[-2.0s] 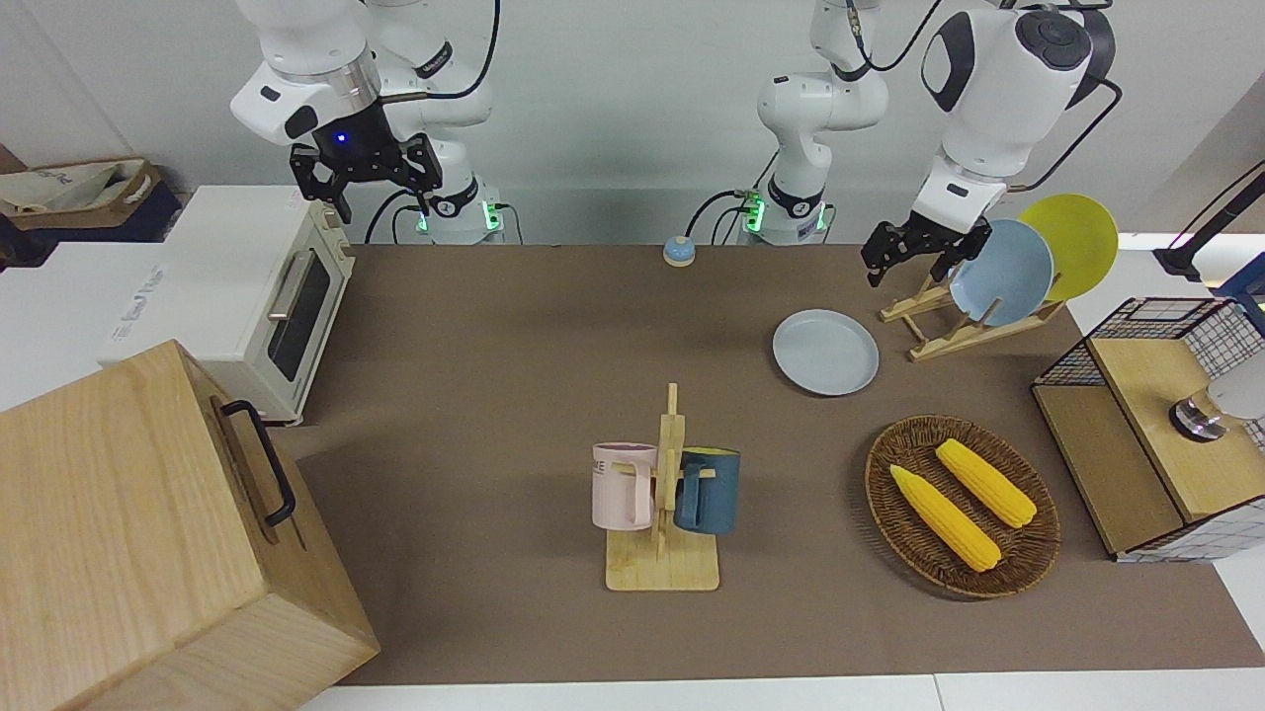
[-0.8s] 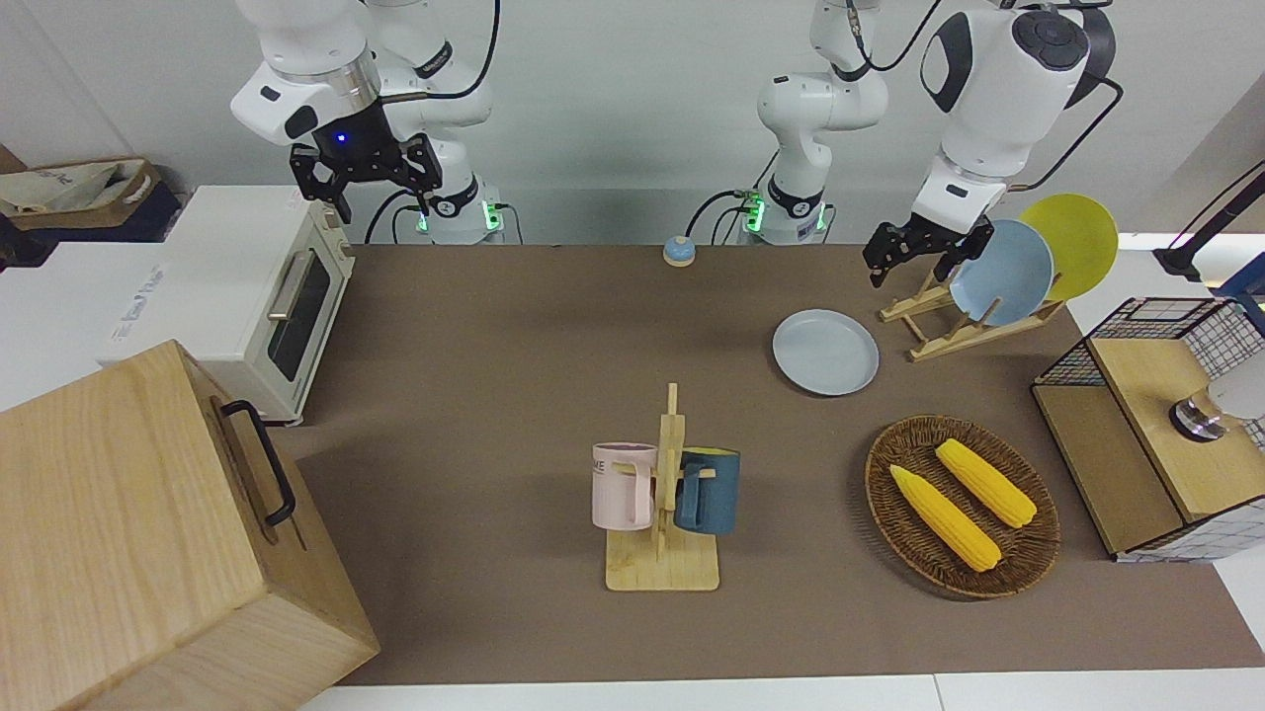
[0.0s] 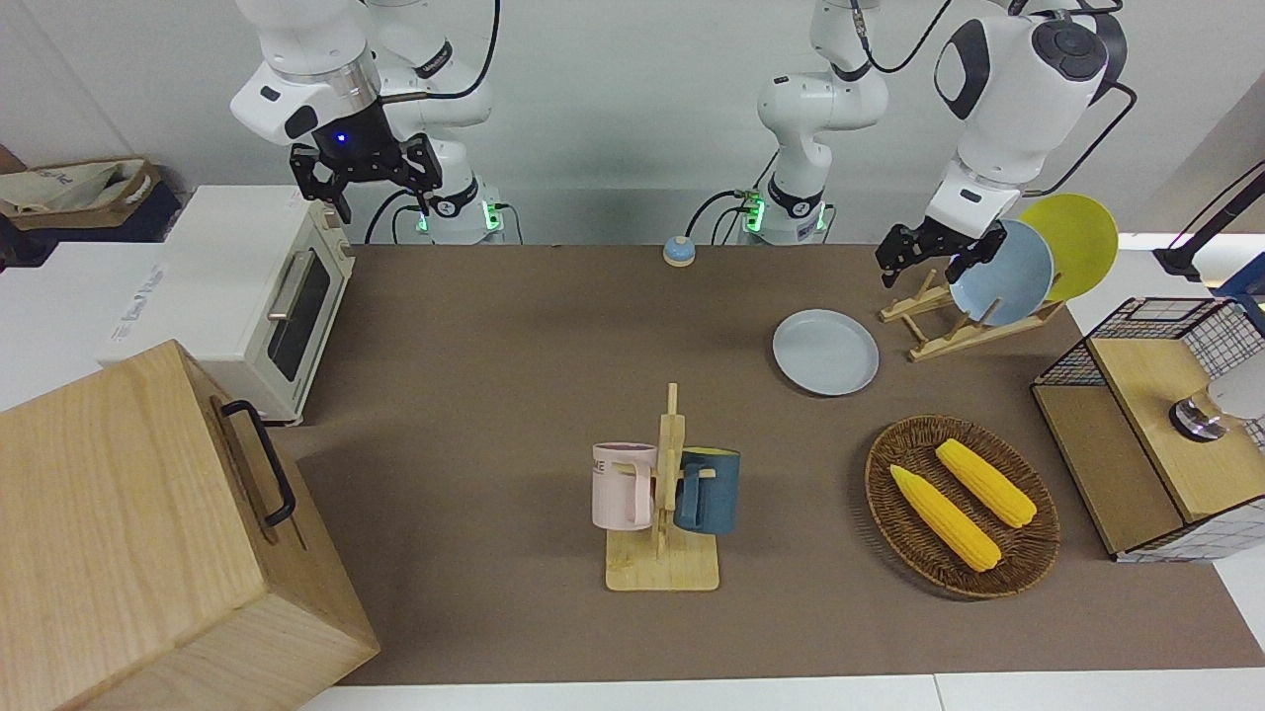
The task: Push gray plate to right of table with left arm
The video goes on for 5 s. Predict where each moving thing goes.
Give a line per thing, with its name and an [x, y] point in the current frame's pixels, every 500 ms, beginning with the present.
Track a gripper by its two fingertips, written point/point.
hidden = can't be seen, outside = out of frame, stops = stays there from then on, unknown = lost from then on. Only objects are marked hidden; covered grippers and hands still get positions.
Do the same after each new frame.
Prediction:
gray plate: [824, 352] [824, 352] [824, 352] [824, 352] [824, 352] [824, 352] [824, 352] [824, 352] [824, 352] [819, 355] [775, 359]
robot's left gripper: [890, 281]/[947, 278] [890, 288]/[943, 284] [873, 311]/[921, 307] [861, 328]/[907, 324] [856, 340]/[901, 336] [855, 348]/[894, 343] [864, 350]/[872, 349] [866, 349]/[870, 349] [866, 349]/[870, 349] [860, 350]/[864, 349] [812, 351]/[816, 350]

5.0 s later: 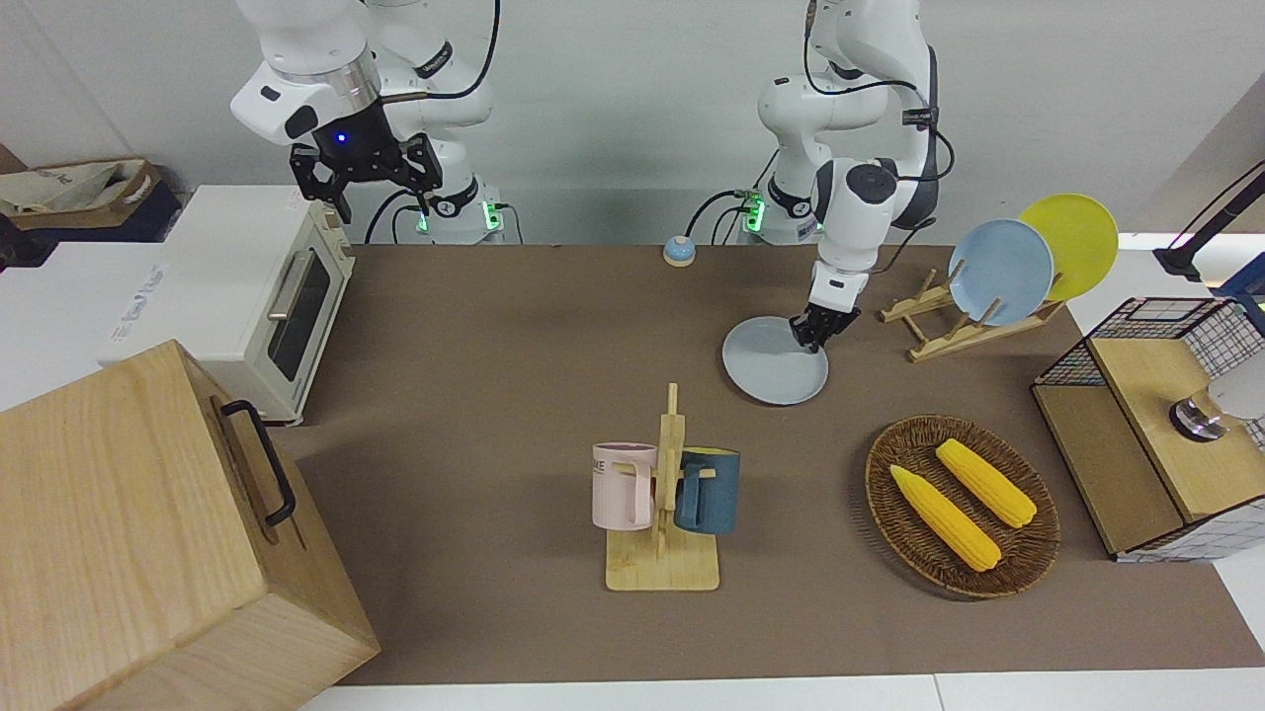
gray plate: [775, 359] [721, 359] [679, 359] [641, 358] [609, 361] [588, 360] stops
robot's left gripper: [812, 351]/[816, 350] [755, 347]/[759, 345] [714, 344]/[717, 343] [674, 343]/[677, 342] [643, 344]/[647, 342] [622, 340]/[626, 338] [617, 345]/[632, 337] [606, 350]/[644, 329] [615, 351]/[654, 329] [653, 355]/[698, 333] [710, 329]/[761, 312]

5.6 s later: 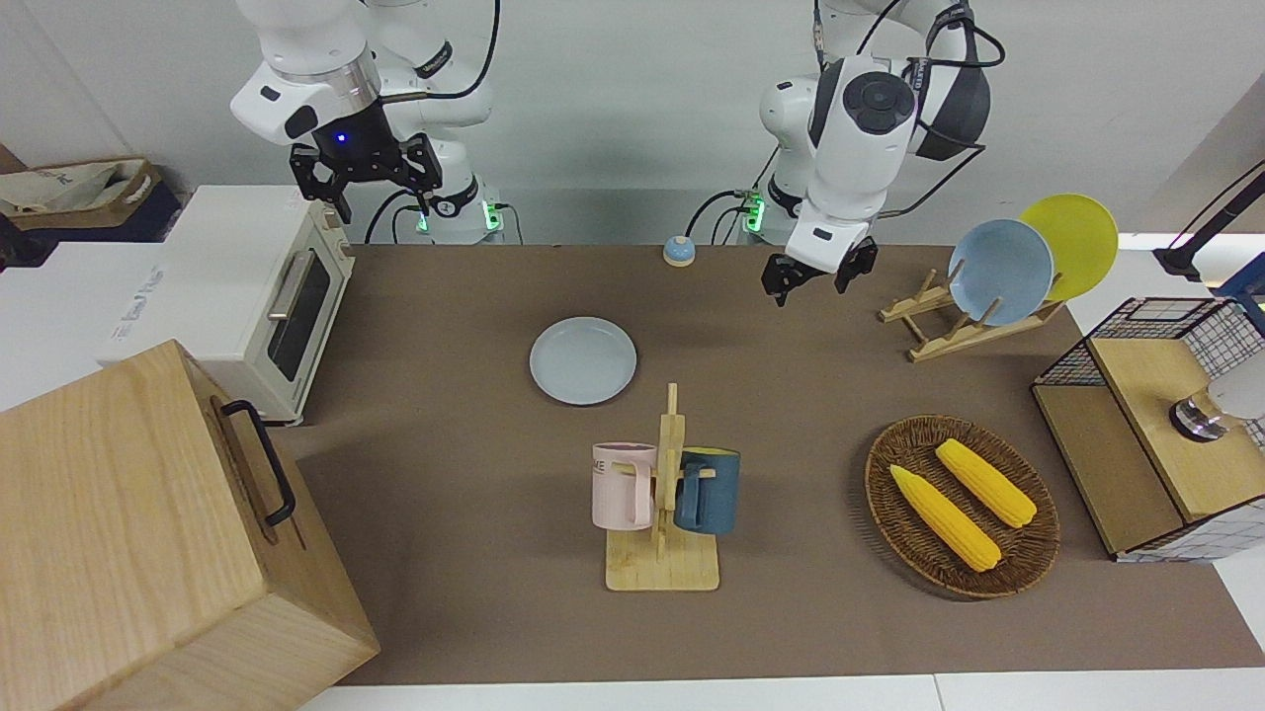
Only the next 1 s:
robot's left gripper: [786, 301]/[841, 288] [841, 278]/[901, 271] [882, 272]/[945, 269]

